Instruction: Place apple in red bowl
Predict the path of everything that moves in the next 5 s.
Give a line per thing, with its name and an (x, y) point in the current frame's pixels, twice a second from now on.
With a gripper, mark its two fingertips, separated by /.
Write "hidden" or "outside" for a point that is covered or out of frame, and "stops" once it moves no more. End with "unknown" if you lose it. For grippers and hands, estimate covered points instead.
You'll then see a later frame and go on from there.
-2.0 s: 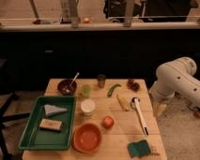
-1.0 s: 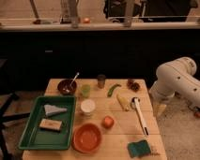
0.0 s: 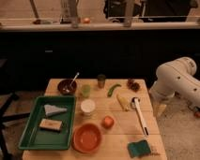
robot's right gripper: (155, 116)/(149, 93) (155, 116)/(149, 93) (151, 117)/(141, 94) (142, 119)/(125, 99) (138, 119)/(119, 102) (133, 121)/(113, 107) (129, 124)/(109, 111) (120, 129)/(101, 116) (114, 131)/(95, 119) (111, 128)/(93, 116) (114, 128)/(97, 116)

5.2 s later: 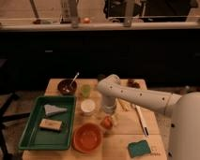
robot's right gripper: (115, 127)/(99, 115) (115, 124)/(101, 112) (117, 123)/(103, 111) (119, 124)/(105, 111) (119, 127)/(104, 114) (118, 129)/(104, 118) (114, 128)/(108, 124) (111, 125)/(110, 124) (112, 121)/(111, 120) (112, 122)/(111, 121) (110, 126)/(108, 125)

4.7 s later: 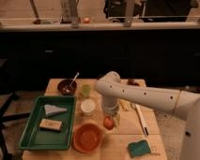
red apple: (109, 123) (107, 128) (104, 133) (100, 139) (92, 143) (85, 144) (81, 143) (80, 141) (79, 139) (78, 137) (76, 136)
robot's right gripper: (111, 123)/(110, 122) (109, 128)/(108, 127) (107, 132)/(106, 131) (103, 137)/(102, 136) (95, 143)/(94, 142) (88, 144)/(87, 143) (86, 142)/(84, 141) (84, 140)/(83, 139) (82, 138)/(81, 138) (80, 137)/(79, 136) (79, 135)/(77, 135)

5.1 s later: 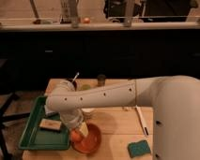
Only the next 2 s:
robot's right gripper: (79, 135)/(78, 135) (79, 135)/(77, 135) (79, 135)/(77, 135) (85, 138)/(72, 133) (87, 135)/(66, 128)

